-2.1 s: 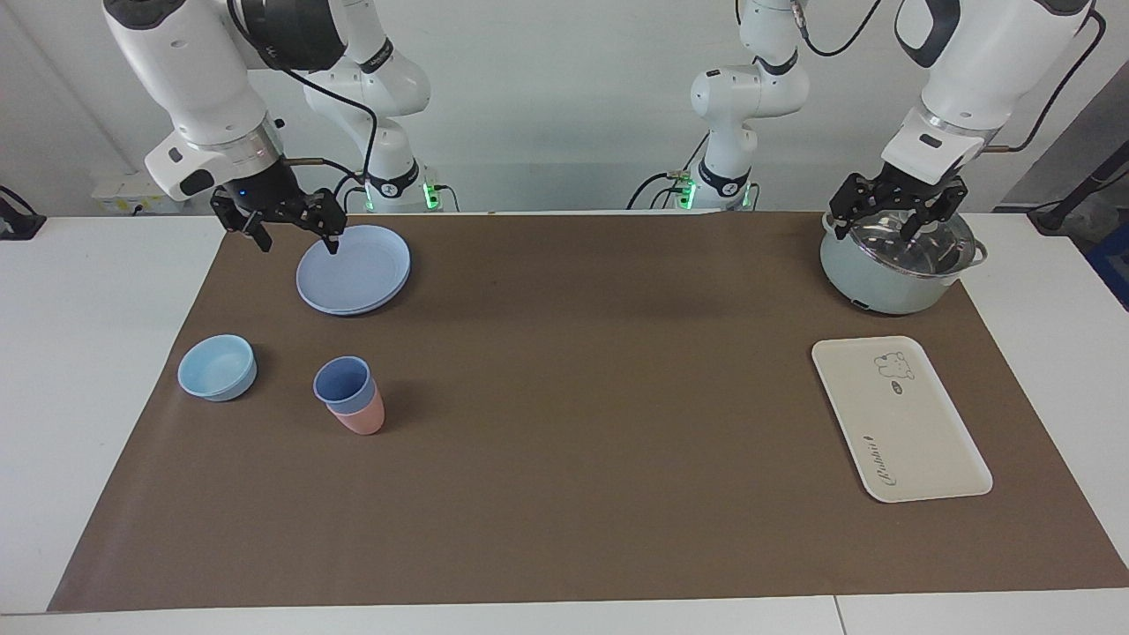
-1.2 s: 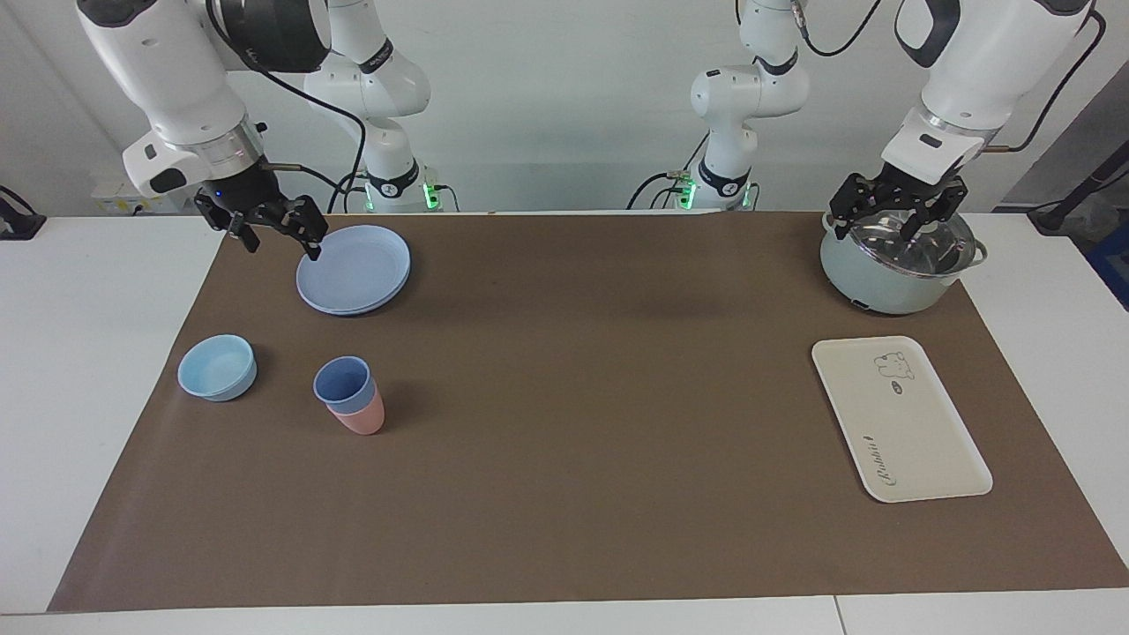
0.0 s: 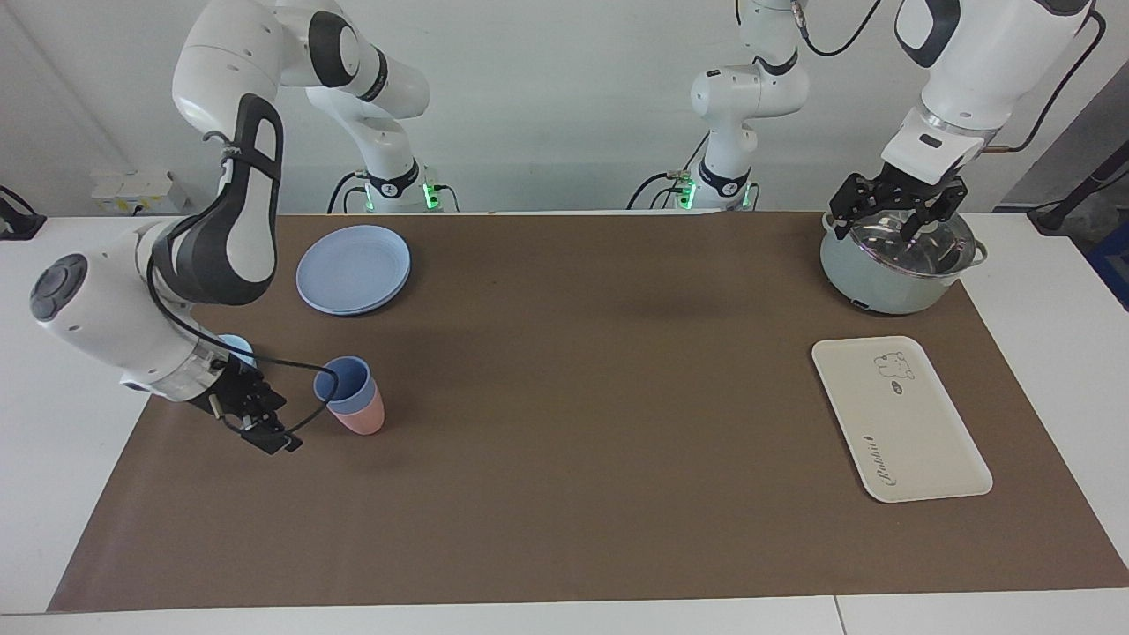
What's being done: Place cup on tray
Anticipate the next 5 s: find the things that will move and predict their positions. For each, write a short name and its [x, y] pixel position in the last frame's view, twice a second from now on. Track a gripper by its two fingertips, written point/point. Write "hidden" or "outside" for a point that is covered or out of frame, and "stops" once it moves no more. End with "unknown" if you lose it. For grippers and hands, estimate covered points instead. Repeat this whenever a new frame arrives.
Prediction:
blue cup: [348, 388] [348, 388] [348, 388] [357, 386] [387, 368] [446, 317] [515, 266] [565, 251] [582, 253] stops
pink cup: [356, 406] [356, 406] [356, 406] [364, 403] [390, 384] [447, 337] [512, 287] [558, 273] [573, 274] stops
robot's left gripper: [844, 234]/[905, 235] [844, 234]/[905, 235] [844, 234]/[905, 235] [844, 234]/[905, 235] [844, 234]/[905, 235] [844, 234]/[905, 235] [843, 234]/[905, 235] [805, 238]/[862, 234] [665, 245]/[718, 240] [596, 251]/[643, 251] [603, 262]/[616, 261]
robot's right gripper: [281, 406]/[296, 444] [311, 417]/[324, 456] [338, 405]/[349, 445] [361, 396]/[368, 438] [393, 381]/[399, 416] [451, 330]/[465, 362] [504, 283]/[522, 314] [557, 271]/[571, 305] stops

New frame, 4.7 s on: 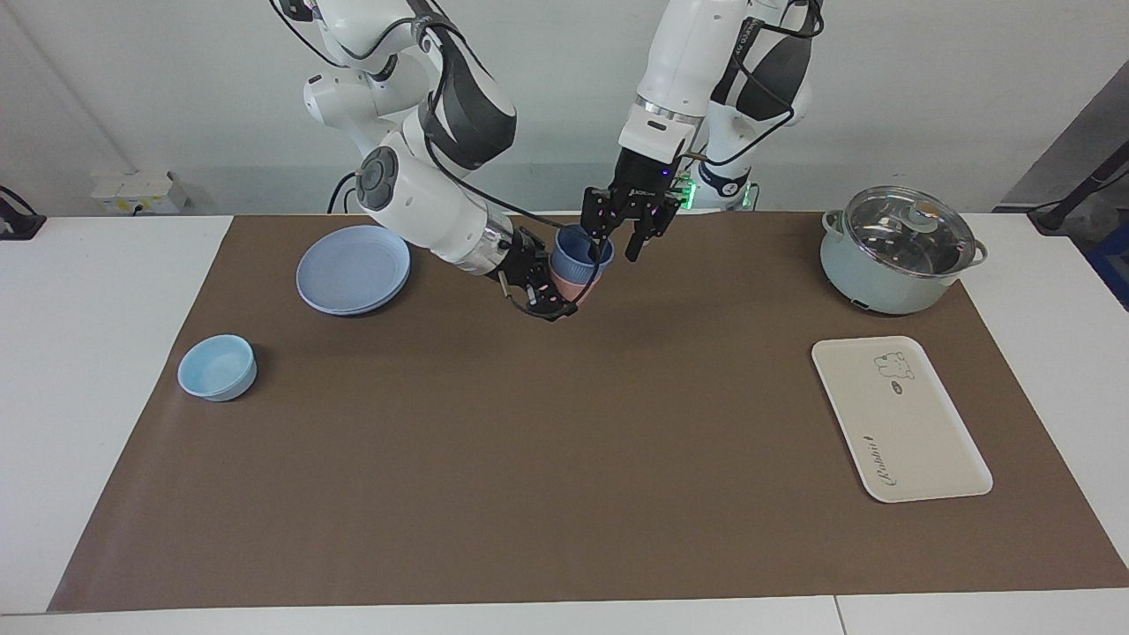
blue cup: [579, 256] [580, 252] [603, 242] [728, 247] [900, 322] [923, 369] [912, 388] stops
pink cup: [571, 277] [569, 277] [560, 280] [518, 304] [448, 354] [391, 386] [357, 393] stops
robot's left gripper: [594, 258]/[630, 257] [602, 256]/[605, 256] [618, 231]/[621, 231] [749, 220]/[752, 220] [940, 302]/[942, 301] [963, 363]/[965, 362] [938, 376]/[953, 372] [926, 304]/[980, 299] [807, 264]/[865, 271] [792, 258]/[851, 262] [829, 221]/[892, 222]
robot's right gripper: [563, 275]/[574, 310] [559, 277]/[570, 313] [554, 277]/[565, 312] [516, 297]/[522, 334] [457, 349]/[456, 387] [407, 382]/[402, 420] [369, 384]/[360, 423] [370, 380]/[365, 416] [375, 375]/[372, 410] [345, 373]/[343, 412] [285, 360]/[309, 382]

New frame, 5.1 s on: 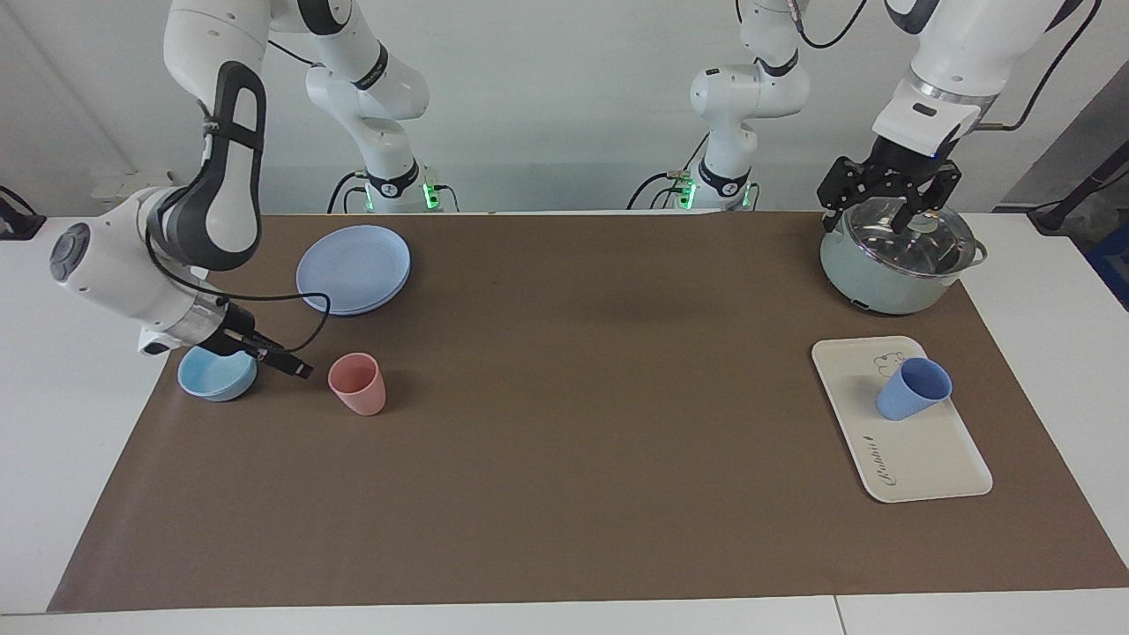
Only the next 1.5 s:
robot's left gripper: [832, 226]/[895, 227] [829, 251]/[893, 255] [828, 258]/[891, 260] [826, 248]/[889, 251]
robot's right gripper: [280, 356]/[309, 375] [287, 315]/[339, 317] [290, 273]/[352, 267] [264, 237]/[330, 234]

